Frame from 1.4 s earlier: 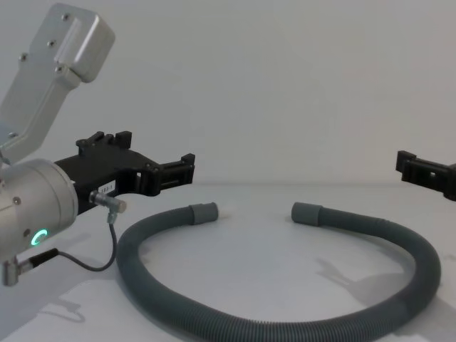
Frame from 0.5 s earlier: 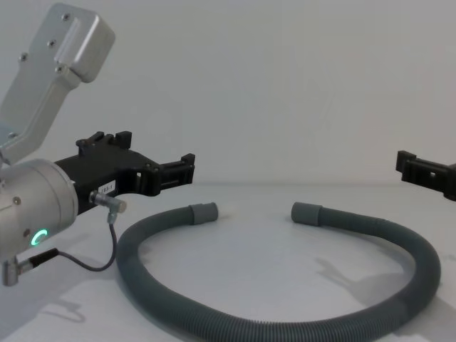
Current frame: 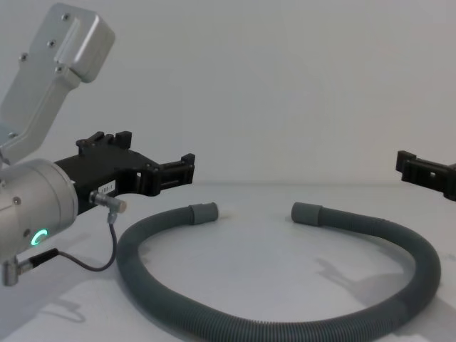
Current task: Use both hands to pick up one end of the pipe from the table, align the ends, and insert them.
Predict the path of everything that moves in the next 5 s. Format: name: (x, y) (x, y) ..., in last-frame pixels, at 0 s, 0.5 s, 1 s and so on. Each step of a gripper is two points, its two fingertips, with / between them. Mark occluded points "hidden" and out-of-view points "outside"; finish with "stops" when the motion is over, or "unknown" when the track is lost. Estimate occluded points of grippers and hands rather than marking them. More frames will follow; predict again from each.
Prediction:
left gripper: (190, 166)/(125, 141) (190, 166)/(125, 141) (190, 166)/(125, 141) (190, 166)/(125, 141) (188, 168)/(128, 144) (177, 167)/(125, 146) (179, 168)/(134, 146) (181, 169)/(143, 145) (184, 177)/(151, 151) (187, 184)/(157, 157) (194, 188)/(163, 164)

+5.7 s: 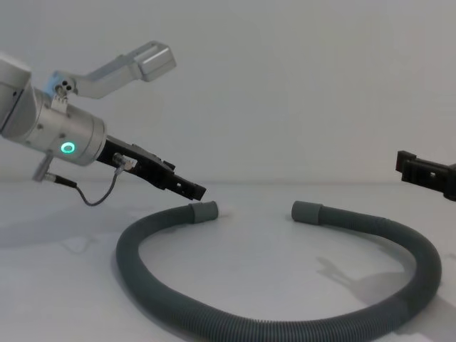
left gripper: (201, 193)/(170, 170) (199, 191)/(174, 165) (197, 191)/(176, 165) (196, 191)/(176, 166) (196, 191)/(176, 166) (195, 216)/(173, 190) (189, 216)/(166, 190) (181, 214)/(158, 188) (182, 219)/(157, 191) (180, 223)/(154, 195) (175, 227)/(150, 197)

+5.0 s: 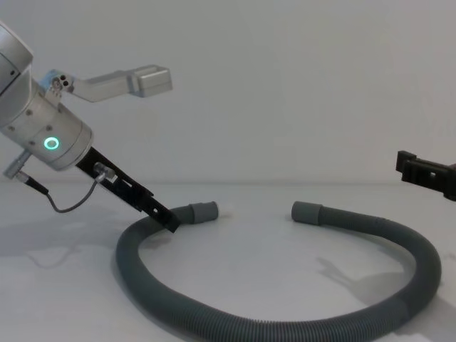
gray corrugated hose: (279, 279) (279, 279) (277, 280) (272, 281) stops
left gripper: (175, 227)/(150, 197) (177, 230)/(151, 202) (175, 231)/(154, 208) (170, 229)/(158, 215) (167, 229)/(161, 219) stops
right gripper: (402, 163)/(455, 148) (402, 163)/(455, 148) (402, 163)/(455, 148) (402, 163)/(455, 148) (402, 163)/(455, 148) (402, 163)/(455, 148) (393, 157)/(449, 142) (369, 142)/(433, 127) (348, 132)/(408, 109) (343, 141)/(394, 109) (361, 171)/(406, 142)

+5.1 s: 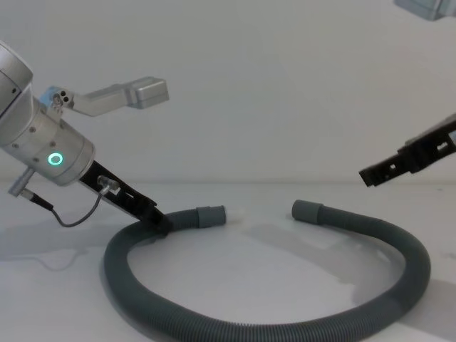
right gripper: (366, 178)/(409, 150) (370, 193)/(418, 168) (374, 208)/(426, 187) (377, 221)/(433, 203) (375, 225)/(434, 212) (374, 227)/(434, 215) (373, 229)/(434, 219) (373, 232)/(435, 224) (374, 235)/(437, 229) (379, 235)/(432, 230) (389, 233)/(422, 229)

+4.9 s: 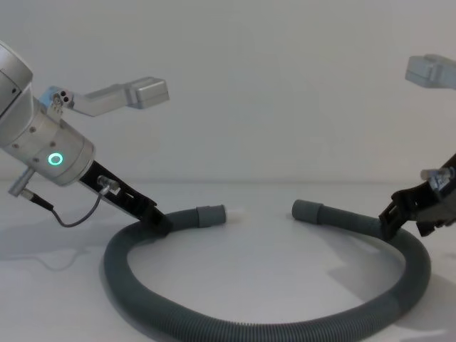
gray corrugated hose: (269, 282) (269, 282) (269, 282) (269, 282) (269, 282) (269, 282) (269, 282) (272, 281) (274, 280) (276, 279) (284, 274)
left gripper: (167, 229)/(161, 219) (167, 229)/(161, 219) (167, 229)/(161, 219) (167, 229)/(161, 219) (167, 229)/(161, 219) (167, 229)/(161, 219) (167, 229)/(161, 219) (167, 229)/(161, 219) (167, 229)/(161, 219) (170, 225)/(163, 216) (177, 208)/(169, 199)
right gripper: (385, 233)/(424, 229) (405, 231)/(412, 229) (396, 231)/(419, 228) (384, 232)/(428, 228) (373, 232)/(437, 228) (374, 237)/(438, 232) (378, 245)/(441, 240) (389, 246)/(434, 241) (400, 248)/(426, 241) (403, 245)/(425, 238) (407, 230)/(425, 222)

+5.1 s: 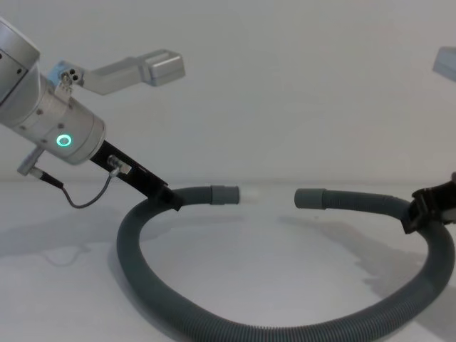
gray corrugated hose: (285, 273) (290, 263) (295, 247) (299, 230) (298, 218) (296, 207) (298, 208) (300, 209) (300, 208) (299, 206) (298, 204)
left gripper: (179, 204)/(170, 196) (177, 189)/(168, 180) (178, 171)/(168, 161) (180, 150)/(170, 139) (175, 137)/(165, 125) (171, 123)/(160, 110) (177, 120)/(167, 107) (184, 117)/(173, 103) (181, 117)/(170, 103) (175, 117)/(165, 103) (171, 117)/(160, 103)
right gripper: (408, 227)/(425, 219) (423, 211)/(441, 203) (439, 197)/(453, 190) (448, 182)/(455, 174) (452, 170)/(455, 163) (455, 159)/(455, 151) (455, 157)/(455, 149) (455, 156)/(455, 148) stops

